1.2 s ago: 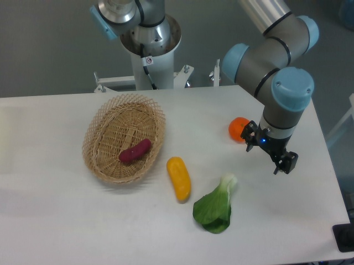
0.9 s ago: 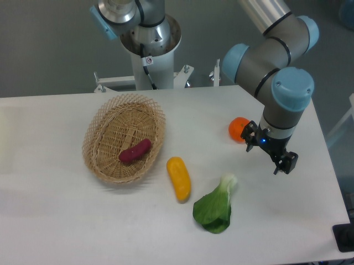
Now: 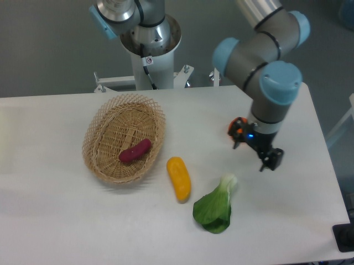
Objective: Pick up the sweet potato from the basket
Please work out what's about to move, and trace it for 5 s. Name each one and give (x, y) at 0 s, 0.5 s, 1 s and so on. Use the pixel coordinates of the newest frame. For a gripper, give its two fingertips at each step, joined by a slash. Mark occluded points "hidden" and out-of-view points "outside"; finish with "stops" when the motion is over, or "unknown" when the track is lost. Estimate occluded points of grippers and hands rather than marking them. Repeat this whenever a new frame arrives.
purple sweet potato: (135, 151) (135, 151) (135, 151) (135, 151) (135, 151) (135, 151) (135, 151) (135, 150) (136, 149) (153, 150) (188, 154)
gripper: (267, 168)/(242, 148) (213, 170)/(192, 148) (175, 165)/(158, 143) (151, 157)/(138, 134) (131, 155)/(120, 131) (130, 164)/(121, 140) (130, 165)/(121, 141) (128, 164)/(123, 151) (128, 160)/(125, 153) (147, 162)/(142, 155) (190, 167)/(183, 161)

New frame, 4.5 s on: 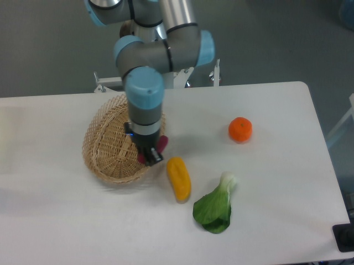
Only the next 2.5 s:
purple sweet potato: (153, 150) (188, 154) (223, 157) (252, 160) (257, 159) (259, 157)
gripper: (147, 162)/(142, 155) (190, 167)/(183, 161) (236, 168)/(227, 163) (255, 172)/(246, 166) (260, 170)/(251, 164) (263, 168)/(254, 163)

